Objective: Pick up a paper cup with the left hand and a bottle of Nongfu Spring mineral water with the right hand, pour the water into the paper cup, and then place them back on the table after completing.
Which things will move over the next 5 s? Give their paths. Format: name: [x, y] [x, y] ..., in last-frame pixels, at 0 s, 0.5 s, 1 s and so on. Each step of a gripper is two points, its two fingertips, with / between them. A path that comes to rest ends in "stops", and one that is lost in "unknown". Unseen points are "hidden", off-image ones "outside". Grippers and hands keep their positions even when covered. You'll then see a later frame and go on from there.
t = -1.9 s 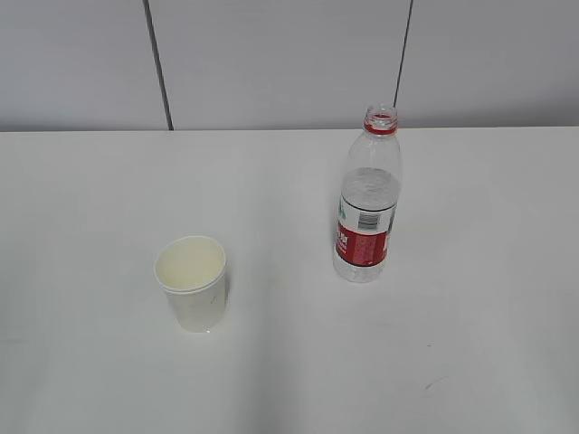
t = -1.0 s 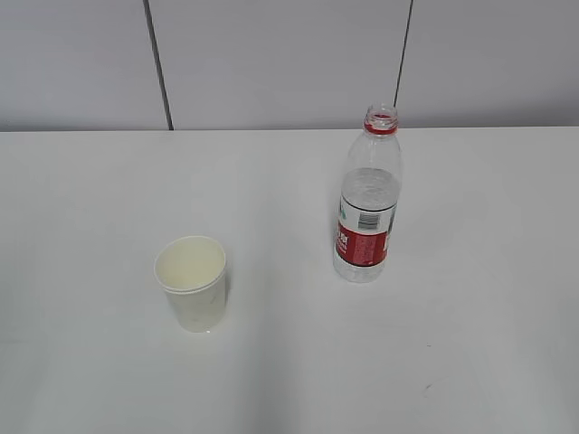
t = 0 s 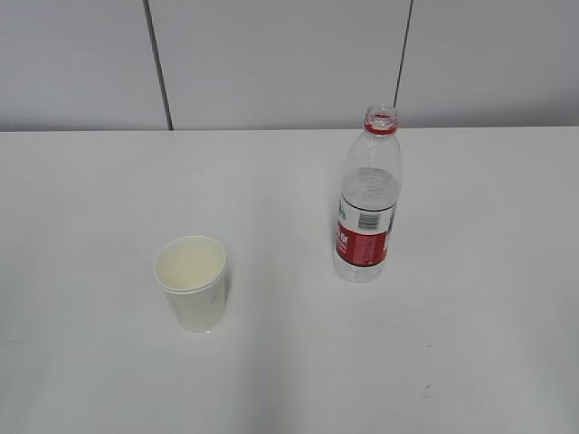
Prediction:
robot's left gripper: outside outside outside outside outside outside outside/[50, 201] outside/[45, 227] [56, 257]/[99, 275] [110, 288]/[146, 310] [119, 307]/[154, 329]
robot's right gripper: outside outside outside outside outside outside [573, 213]/outside [516, 224]/[574, 208] [488, 234]/[541, 215] stops

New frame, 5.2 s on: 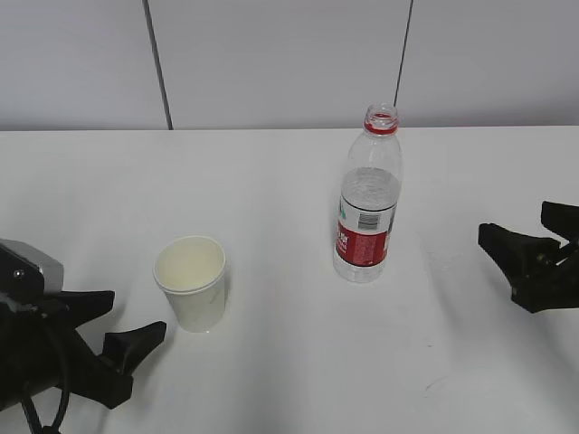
clear water bottle with red label: [368, 199] [368, 199] [368, 199] [368, 199] [368, 199] [368, 199] [368, 199] [368, 198] [364, 194] [361, 190] [359, 186]
robot's left gripper: [120, 306]/[154, 329] [154, 307]/[185, 334] [175, 284]/[206, 315] [192, 261]/[221, 293] [193, 272]/[218, 301] stops
robot's right gripper: [487, 233]/[540, 214] [487, 234]/[540, 214] [487, 234]/[540, 214] [487, 233]/[540, 214] [486, 234]/[539, 214] [468, 239]/[517, 218] [412, 263]/[451, 238] [385, 232]/[421, 206] [359, 223]/[392, 199] [346, 213]/[379, 190] [346, 201]/[373, 182]

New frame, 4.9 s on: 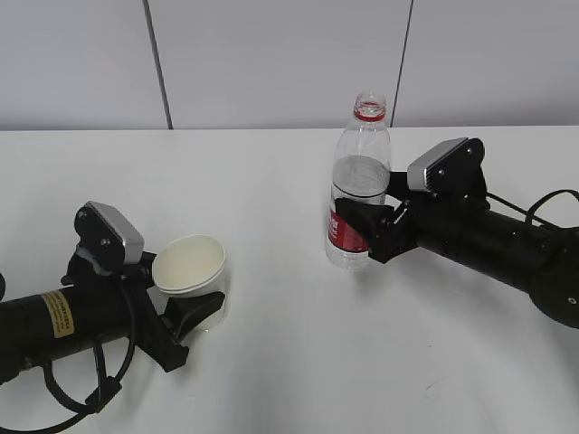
white paper cup: [192, 281] [193, 275] [198, 277] [216, 265] [244, 264] [273, 277] [291, 296] [288, 291] [285, 282] [281, 274] [281, 277]
clear water bottle with red label: [358, 186] [360, 186] [366, 175] [363, 159] [354, 152] [348, 149] [345, 148] [345, 142] stops
robot's left gripper: [195, 273]/[217, 298] [197, 266]/[218, 291] [205, 266]/[224, 292] [190, 235]/[211, 261] [242, 247]/[263, 278] [276, 263]/[294, 294] [299, 284]/[315, 322] [283, 275]/[301, 310] [285, 262]/[304, 298] stops
robot's right gripper: [344, 203]/[375, 181] [350, 198]/[369, 185] [357, 188]/[375, 172] [359, 178]/[376, 157] [351, 175]/[365, 149] [347, 165]/[358, 135] [346, 157]/[355, 126] [351, 147]/[359, 116] [353, 145]/[359, 115] stops

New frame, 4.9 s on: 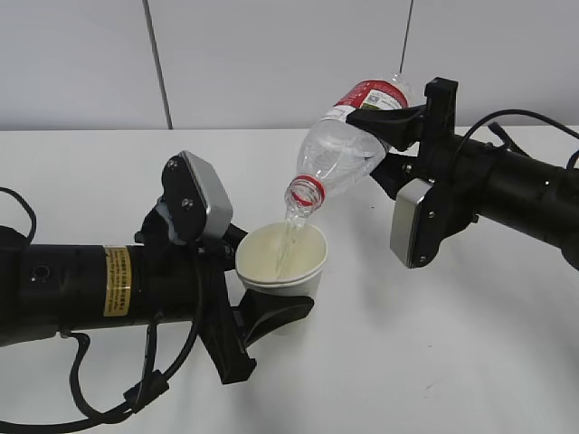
white paper cup: [281, 277] [281, 278] [281, 280] [281, 280] [281, 280] [280, 280] [279, 275] [254, 248] [227, 226] [219, 230] [222, 242]
clear water bottle with red label: [349, 140] [347, 138] [347, 137] [347, 143] [346, 148] [345, 154] [348, 154] [356, 146] [370, 133] [376, 147] [366, 188]
robot's left gripper: [286, 263]/[304, 300] [287, 265]/[305, 302] [287, 265]/[304, 303] [287, 266]/[304, 303] [286, 266]/[304, 304] [285, 266]/[303, 303] [285, 263]/[303, 300] [246, 221]/[268, 249] [222, 209]/[246, 231] [223, 223]/[246, 244] [224, 238]/[247, 259]
robot's right gripper: [355, 144]/[357, 116] [355, 143]/[357, 115] [355, 141]/[357, 113] [355, 141]/[357, 113] [355, 139]/[357, 112] [351, 153]/[353, 126] [347, 170]/[358, 139] [344, 166]/[361, 144] [360, 145]/[380, 130] [366, 164]/[386, 151] [355, 201]/[373, 187]

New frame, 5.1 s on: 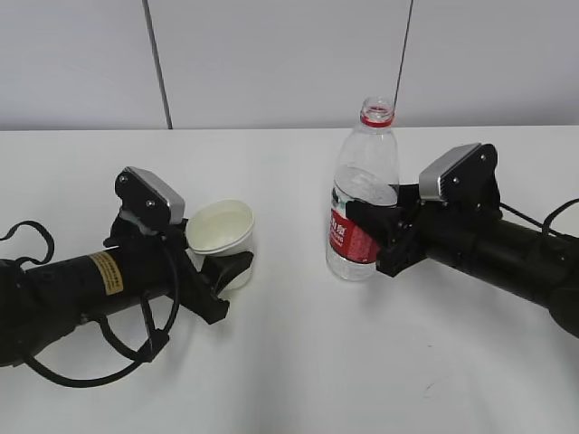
robot's left gripper: [225, 236]/[248, 257] [226, 245]/[248, 266] [222, 243]/[252, 270] [204, 254]/[235, 283] [166, 253]/[204, 273] [117, 240]/[159, 251] [79, 245]/[123, 253] [68, 240]/[113, 248] [41, 242]/[87, 252] [6, 248]/[55, 260] outside/[46, 250]
robot's right gripper: [354, 206]/[372, 193] [353, 212]/[370, 198] [345, 219]/[374, 195] [359, 243]/[392, 220] [417, 228]/[460, 219] [445, 220]/[491, 216] [443, 213]/[488, 211] [470, 212]/[517, 215] [483, 220]/[531, 219] [511, 220]/[562, 215] [505, 218]/[554, 212]

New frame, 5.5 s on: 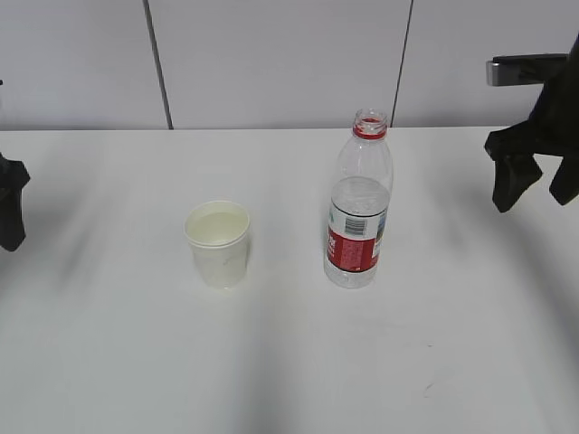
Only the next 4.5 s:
robot's left gripper: outside/[10, 236] outside outside stops
robot's right gripper: [508, 205]/[556, 199] outside outside outside stops

